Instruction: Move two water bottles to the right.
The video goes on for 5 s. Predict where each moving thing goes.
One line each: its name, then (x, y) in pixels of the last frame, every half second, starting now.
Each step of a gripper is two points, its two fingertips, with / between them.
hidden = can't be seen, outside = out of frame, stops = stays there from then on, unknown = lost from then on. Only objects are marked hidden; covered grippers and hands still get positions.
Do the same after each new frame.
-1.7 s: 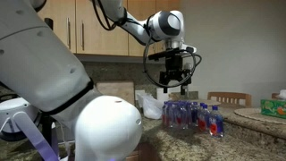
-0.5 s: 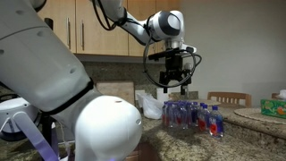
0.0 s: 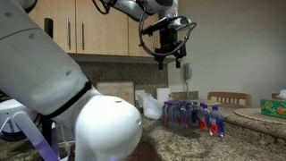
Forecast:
gripper: (178, 69)/(162, 70) (169, 29)/(153, 37) (171, 30)/(156, 37) (179, 38)/(163, 43) (186, 50)/(171, 53) (186, 48)/(170, 52) (192, 56)/(177, 58) (200, 75)/(187, 75) (209, 86)/(197, 85) (213, 90)/(202, 89) (212, 90)/(201, 90)

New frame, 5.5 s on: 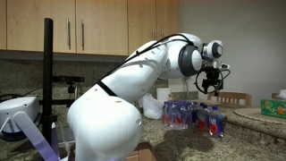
Fiji water bottle with blue cap: (216, 122) (216, 122) (216, 122) (216, 122) (216, 122) (216, 122) (217, 123) (216, 122) (214, 121) (221, 121) (229, 122)
gripper: (216, 96)/(206, 94) (222, 105)/(212, 102) (222, 107)/(213, 104) (222, 110)/(213, 107) (221, 109)/(212, 107) (219, 112)/(211, 110) (218, 114)/(214, 112) (216, 114)/(212, 112) (215, 111)/(211, 110) (219, 110)/(214, 110) (230, 110)/(225, 109)

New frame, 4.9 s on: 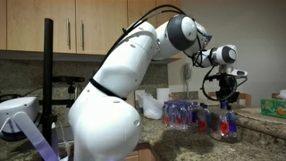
Fiji water bottle with blue cap: (227, 121) (240, 124) (251, 127) (260, 131) (267, 134) (266, 134) (262, 133) (259, 132) (258, 134) (260, 137) (268, 139)
gripper: (229, 110)/(223, 109) (242, 111)/(235, 110) (253, 113)/(245, 112) (269, 118)/(259, 116) (273, 121)/(262, 118) (272, 121)/(261, 118) (267, 120)/(257, 117) (264, 119)/(254, 117) (264, 123)/(254, 120) (260, 123)/(251, 120) (268, 125)/(257, 122)

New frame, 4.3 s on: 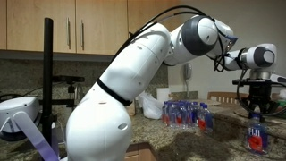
Fiji water bottle with blue cap: (257, 136) (264, 138) (272, 140) (279, 142) (284, 143) (284, 145) stops
gripper: (261, 122)/(252, 120) (262, 123)/(252, 120) (276, 128)/(264, 124) (284, 128)/(272, 124) outside/(279, 125) outside/(281, 128) outside/(282, 128) outside/(279, 126) outside/(275, 122) outside/(269, 114) (269, 105)/(248, 103)

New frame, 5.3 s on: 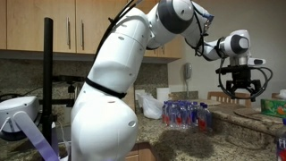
gripper: (252, 102)/(234, 100) (233, 101)/(219, 99) (229, 101)/(215, 99) (217, 96)/(204, 95) (215, 100)/(202, 100) (213, 103)/(200, 103) (211, 105)/(198, 104) (212, 108)/(200, 108) (207, 108)/(202, 108) (207, 109)/(202, 108) (208, 106)/(203, 105)

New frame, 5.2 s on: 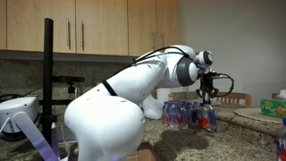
Fiji water bottle with blue cap: (209, 117) (216, 118) (224, 121) (229, 124) (234, 126) (241, 129) (250, 134) (257, 136) (258, 137) stops
gripper: (210, 104)/(205, 104) (217, 104)/(211, 104) (225, 107)/(219, 106) (234, 111)/(227, 111) (238, 111)/(231, 111) (241, 113)/(234, 113) (265, 115)/(257, 115) outside/(278, 117) outside outside outside

